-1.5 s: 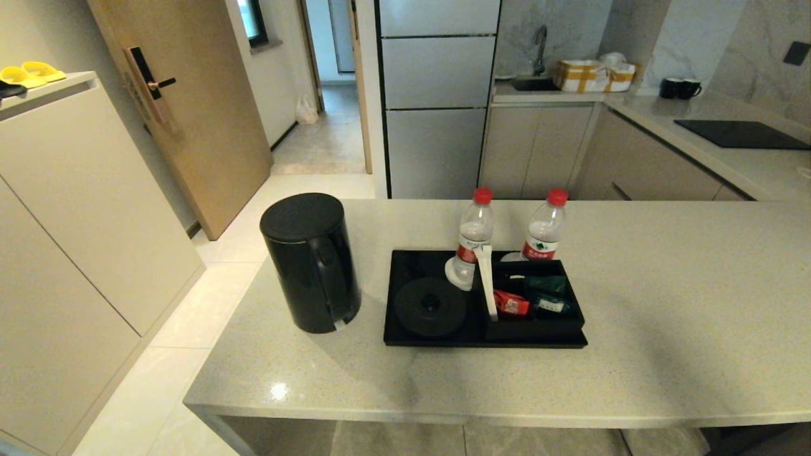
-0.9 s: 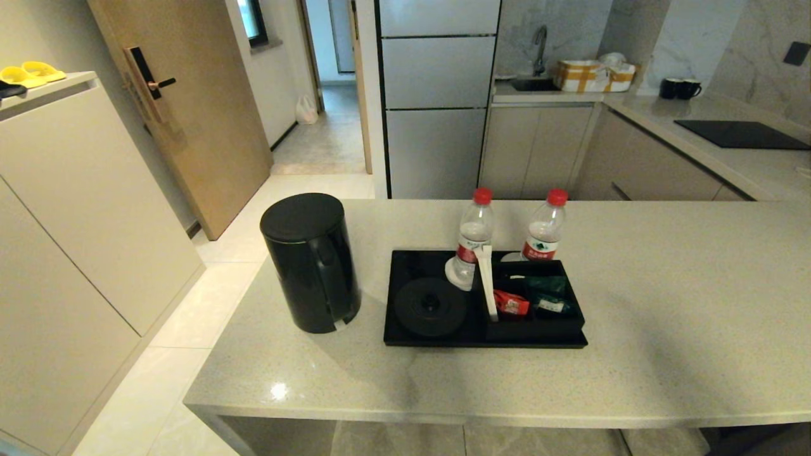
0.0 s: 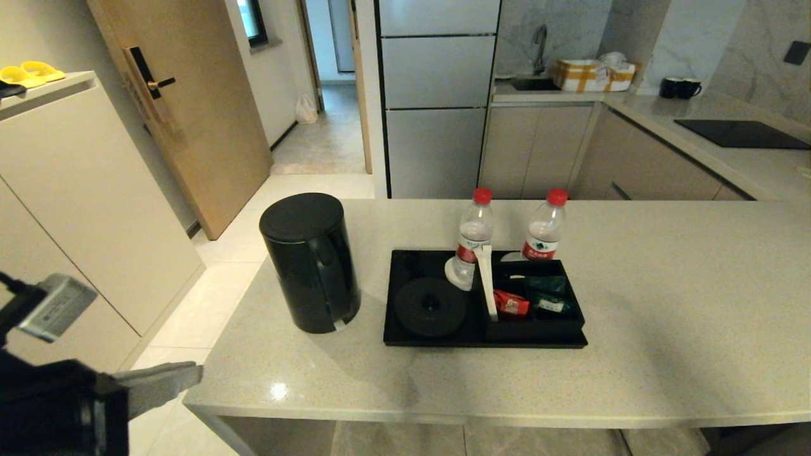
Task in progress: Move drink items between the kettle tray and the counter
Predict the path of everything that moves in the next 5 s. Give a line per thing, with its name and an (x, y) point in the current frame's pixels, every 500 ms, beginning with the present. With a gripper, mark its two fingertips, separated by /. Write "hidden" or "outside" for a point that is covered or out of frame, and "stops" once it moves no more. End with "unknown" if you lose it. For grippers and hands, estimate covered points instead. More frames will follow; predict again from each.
robot's left gripper: (189, 362)/(194, 364) (243, 305)/(265, 319) (287, 268)/(315, 286) (300, 273)/(329, 292) (321, 284)/(350, 306) (337, 280)/(367, 304) (360, 283)/(390, 309) (360, 285)/(391, 311) (357, 288)/(389, 314) (357, 288)/(387, 310) (366, 294)/(375, 301)

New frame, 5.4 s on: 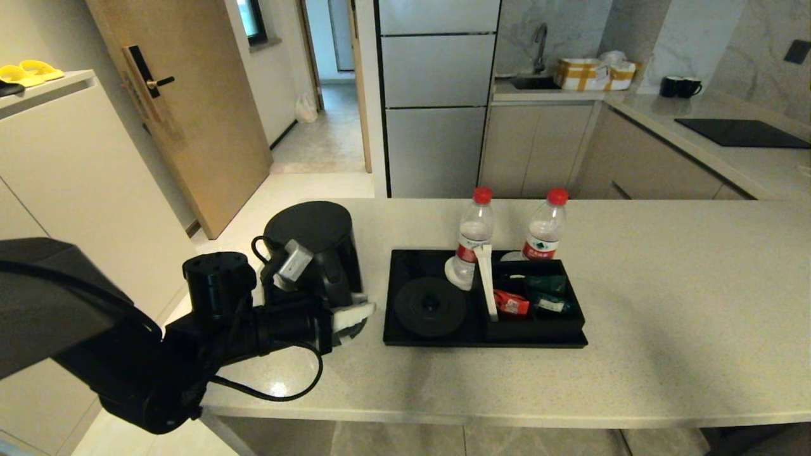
black electric kettle: (318, 272) (330, 280) (341, 285) (348, 274) (359, 261) (398, 261) (412, 255) (427, 249) (427, 254) (427, 260) (440, 261)
robot's left gripper: (365, 298)/(374, 306) (369, 303)/(376, 313) (395, 290)/(402, 301) (399, 269)/(407, 279) (413, 255)/(421, 265) (450, 253)/(458, 264) (464, 242)/(472, 252) (473, 253)/(481, 263) (465, 281)/(472, 292) (475, 299)/(483, 311) (487, 311)/(495, 324)

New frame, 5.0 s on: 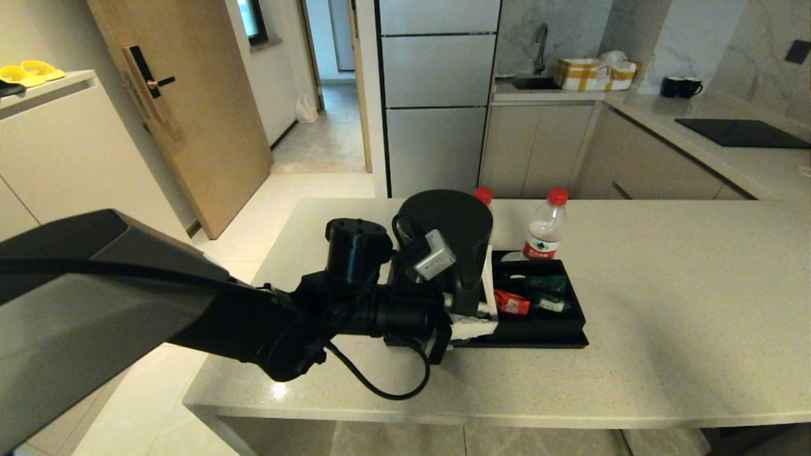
robot's left gripper: (487, 311)/(495, 324) (466, 310)/(473, 322) (454, 299)/(460, 310) (456, 290)/(464, 300) (452, 304)/(459, 314) (448, 307)/(456, 318) (451, 305)/(462, 319) (446, 290)/(471, 322) (430, 287)/(461, 327) (386, 283)/(418, 324) (335, 279)/(368, 314)

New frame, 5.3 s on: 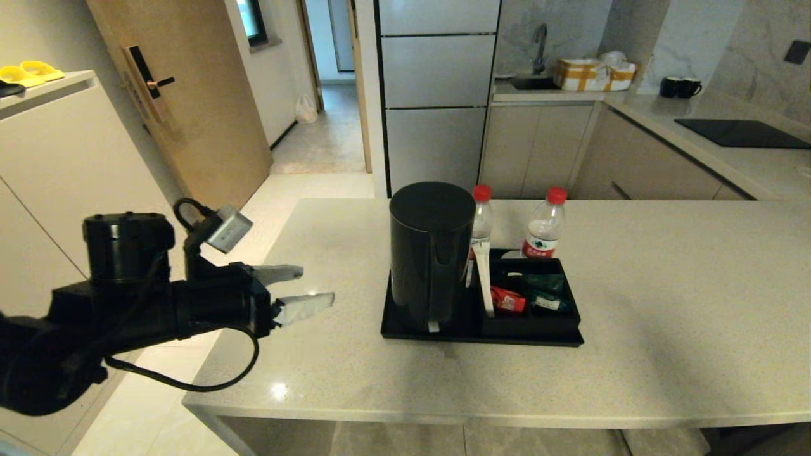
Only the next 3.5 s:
robot's left gripper: (296, 268)/(330, 294) (205, 266)/(213, 268) outside outside outside outside stops

